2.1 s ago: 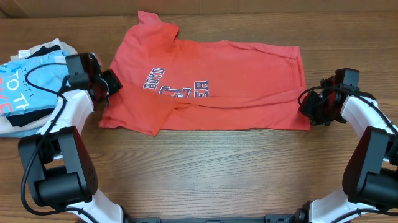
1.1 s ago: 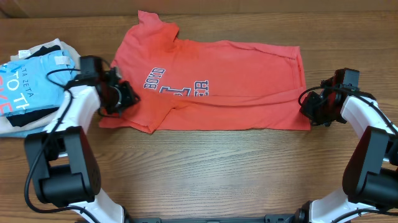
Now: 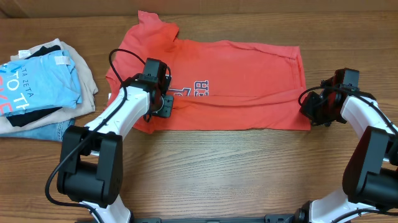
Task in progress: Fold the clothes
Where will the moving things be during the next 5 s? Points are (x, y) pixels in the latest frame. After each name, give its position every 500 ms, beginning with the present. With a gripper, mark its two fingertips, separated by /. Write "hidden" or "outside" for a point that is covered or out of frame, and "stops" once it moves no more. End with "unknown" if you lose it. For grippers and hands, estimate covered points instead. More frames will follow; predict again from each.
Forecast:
red T-shirt: (201, 84) (201, 84) (201, 84) (201, 84) (201, 84) (201, 84) (201, 84) (201, 85) (197, 88) (195, 90) (196, 96)
robot's left gripper: (157, 109)/(165, 110) (161, 114)/(166, 115) (164, 107)/(165, 107) (163, 104)/(165, 104) (164, 91)/(169, 92) (149, 104)/(158, 104) (135, 111)/(145, 110) (134, 117)/(145, 115) (127, 129)/(139, 125) (125, 131)/(137, 127) (125, 132)/(136, 128)
robot's right gripper: (300, 110)/(303, 112) (300, 110)/(303, 112) (300, 110)/(303, 112) (300, 110)/(303, 112) (300, 110)/(303, 112) (300, 110)/(303, 112) (298, 113)/(303, 116) (301, 122)/(306, 125) (304, 131)/(311, 135) (300, 127)/(305, 130) (306, 134)/(306, 134)

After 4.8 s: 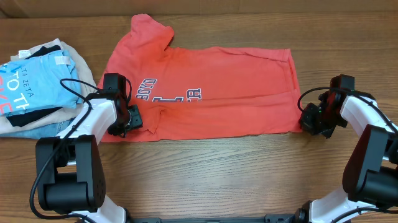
red T-shirt: (194, 91) (199, 102) (203, 114) stops
robot's left gripper: (125, 131)/(137, 127) (124, 141)/(135, 137) (130, 161)/(139, 157) (128, 159)/(138, 155) (113, 132)/(130, 125) (106, 77)/(136, 72) (113, 44)/(139, 41) (120, 43)/(138, 41) (136, 48)/(145, 46) (147, 50)/(147, 50) (139, 48)/(139, 48)
robot's right gripper: (301, 128)/(302, 128) (314, 143)/(314, 143) (327, 151)/(327, 152) (325, 150)/(325, 150) (340, 123)/(345, 128) (323, 108)/(334, 118) (320, 108)/(332, 119) (319, 110)/(332, 120) (319, 110)/(331, 120) (323, 100)/(332, 107) (299, 74)/(309, 78)

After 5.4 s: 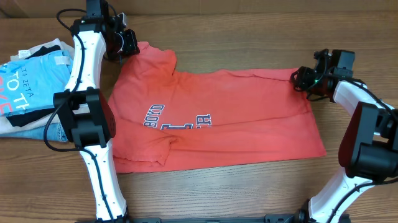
red T-shirt: (205, 117) (205, 117) (205, 117) (205, 117) (204, 118) (204, 120) (205, 122) (208, 128) (211, 131) stops
robot's left gripper: (139, 50)/(139, 50) (139, 50)/(139, 50) (139, 50)/(139, 50) (139, 51)/(139, 51) (139, 55)/(140, 55) (131, 61)/(131, 61) (120, 72)/(120, 72) (117, 84)/(117, 84) (120, 99)/(120, 99) (118, 111)/(119, 111) (117, 124)/(118, 123)
robot's right gripper: (291, 76)/(301, 80) (285, 77)/(295, 80) (291, 79)/(294, 80) (293, 71)/(296, 72) (294, 79)/(295, 80) (308, 86)/(309, 86) (307, 100)/(308, 100) (309, 106)/(310, 106) (311, 111)/(312, 111) (311, 112)/(312, 113) (312, 117)/(312, 118)

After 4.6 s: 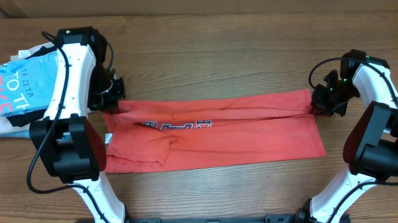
red T-shirt: (212, 132) (213, 132) (213, 133) (213, 133) (213, 134) (213, 134) (213, 134) (213, 134) (213, 134) (213, 134) (221, 133)
robot's left gripper: (119, 115)/(119, 115) (117, 126)/(117, 126) (117, 132)/(118, 132) (120, 144)/(120, 144) (117, 146)/(117, 145) (111, 147)/(121, 145) (112, 143)/(123, 141) (123, 133)/(132, 131) (130, 131)/(137, 130) stops
robot's right gripper: (311, 114)/(312, 114) (312, 117)/(313, 118) (312, 118)/(313, 118) (314, 119)/(315, 120) (314, 122)/(317, 123) (314, 122)/(317, 124) (313, 123)/(320, 126) (307, 121)/(327, 130) (299, 121)/(316, 129) (305, 127)/(306, 127) (318, 119)/(318, 119)

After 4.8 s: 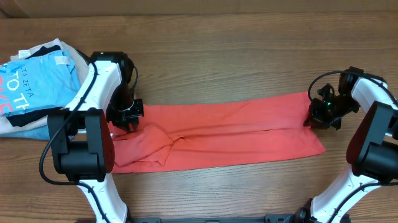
red T-shirt: (213, 134) (232, 131) (227, 131) (216, 132) (209, 133) stops
robot's left gripper: (131, 132)/(135, 132) (131, 127)/(135, 126) stops
robot's right gripper: (306, 125)/(306, 125) (340, 111)/(340, 111) (292, 109)/(293, 109) (247, 120)/(247, 120) (231, 124)/(231, 124) (222, 125)/(229, 123) (233, 120)/(242, 117) (234, 119)/(244, 117) (231, 120)/(241, 119) (214, 106)/(224, 104) (234, 112)/(243, 110)

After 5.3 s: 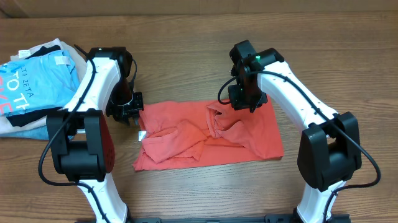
robot's left gripper: (130, 125)/(136, 123) (130, 125)/(137, 123) (130, 124)/(137, 123) (129, 125)/(137, 123) (129, 125)/(137, 123) (129, 125)/(138, 123) (129, 125)/(137, 124) (129, 125)/(137, 124) (128, 126)/(139, 123) (129, 126)/(147, 123) (135, 135)/(152, 132)
robot's right gripper: (236, 108)/(245, 107) (229, 117)/(237, 116) (211, 111)/(218, 109) (236, 101)/(249, 99) (251, 123)/(263, 123) (236, 146)/(247, 145) (221, 156)/(231, 152) (217, 153)/(228, 148) (212, 126)/(225, 121) (236, 110)/(253, 109) (254, 106)/(272, 107)

